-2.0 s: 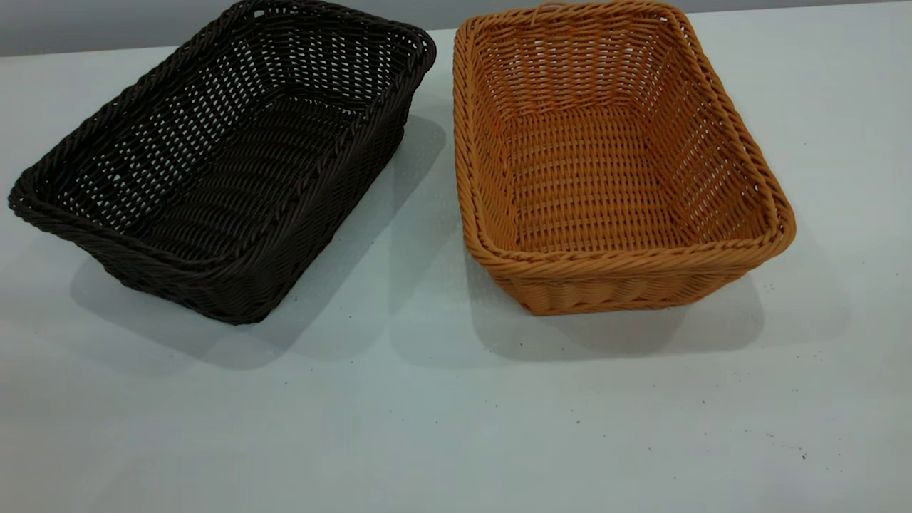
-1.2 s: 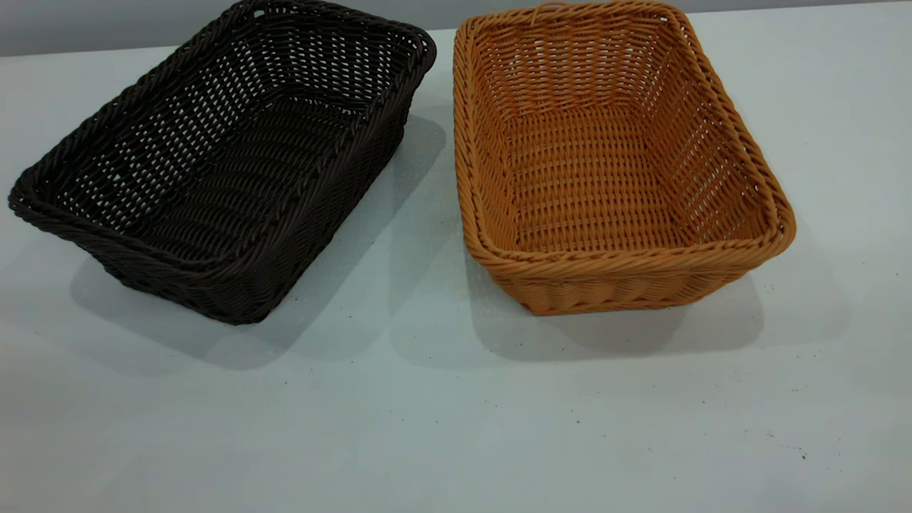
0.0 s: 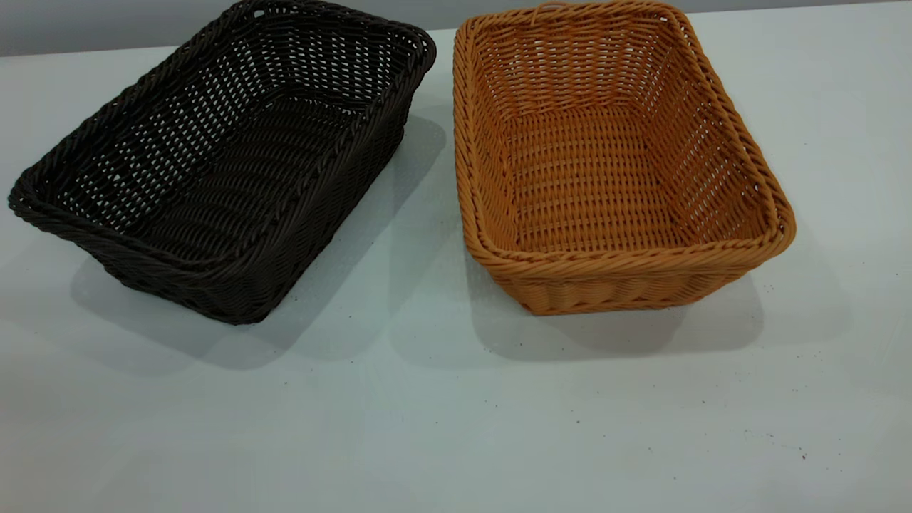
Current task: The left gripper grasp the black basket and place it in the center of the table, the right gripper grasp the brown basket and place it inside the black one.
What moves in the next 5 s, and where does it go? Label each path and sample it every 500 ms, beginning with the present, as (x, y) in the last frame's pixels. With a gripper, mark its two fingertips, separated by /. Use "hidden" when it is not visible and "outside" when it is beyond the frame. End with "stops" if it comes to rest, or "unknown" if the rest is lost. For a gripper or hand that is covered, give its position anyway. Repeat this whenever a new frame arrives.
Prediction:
right gripper: outside outside outside outside outside outside (569, 232)/(610, 342) (562, 227)/(603, 329) (582, 241)/(623, 336) (585, 219)/(621, 305) (571, 242)/(601, 324)

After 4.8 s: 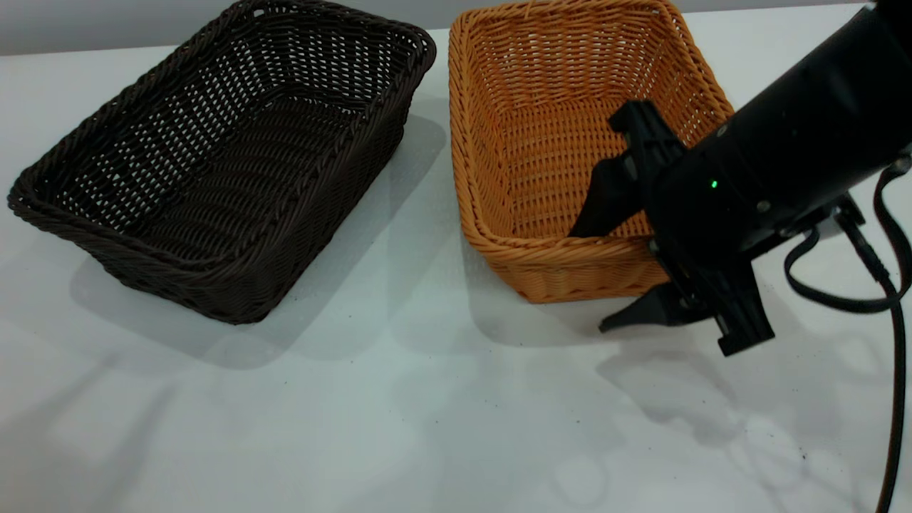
black wicker basket: (228, 161) (228, 161) (196, 166) (180, 168) (180, 168) (180, 168) (180, 168) (180, 168) (180, 168) (182, 169) (237, 170)
brown wicker basket: (608, 150) (608, 150) (578, 154) (615, 130) (661, 53) hidden hidden hidden hidden hidden hidden
left gripper: outside outside outside outside outside outside outside (322, 131)/(245, 121) (325, 168)/(245, 152) (318, 201)/(258, 182) (343, 224)/(318, 207)
right gripper: (569, 241)/(600, 326) (576, 243)/(602, 318) (578, 254)/(589, 299) (632, 212)/(633, 245) (717, 114)/(725, 141) outside outside outside outside outside outside

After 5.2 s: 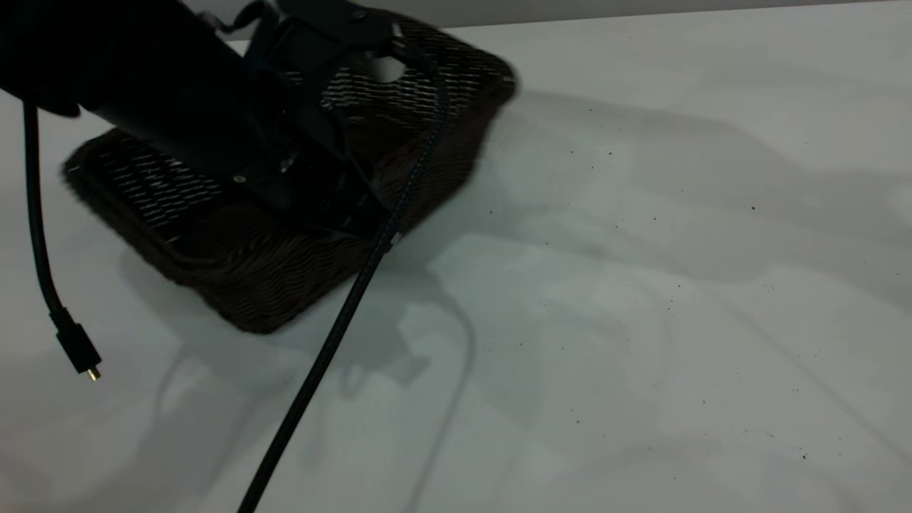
black wicker basket: (289, 170) (378, 213) (359, 251) (365, 245) (362, 227) stops
brown wicker basket: hidden hidden hidden hidden hidden hidden hidden (638, 1) (361, 18) (326, 57) (329, 100)
left gripper: (373, 239)/(356, 218) (351, 311)/(340, 284) (342, 382)/(325, 339) (337, 374)/(325, 336) (328, 351)/(314, 301) (334, 337)/(327, 244) (356, 130)/(334, 57) outside outside outside outside
right gripper: outside outside outside outside outside outside outside outside outside (574, 63)/(609, 60) (570, 113)/(604, 105)

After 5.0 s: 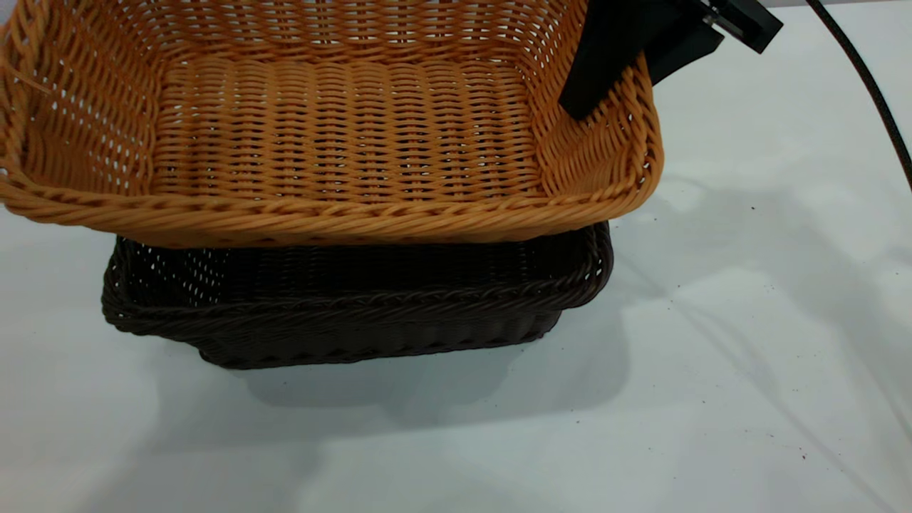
brown wicker basket: (329, 100) (333, 119) (329, 130) (341, 149) (346, 155) (352, 168) stops
right gripper: (570, 113)/(604, 105) (567, 137)/(602, 129) (556, 149)/(590, 138) (556, 168)/(589, 158) (557, 169)/(591, 160) (552, 159)/(592, 160) (549, 130)/(603, 150) (563, 30)/(620, 46) outside outside outside

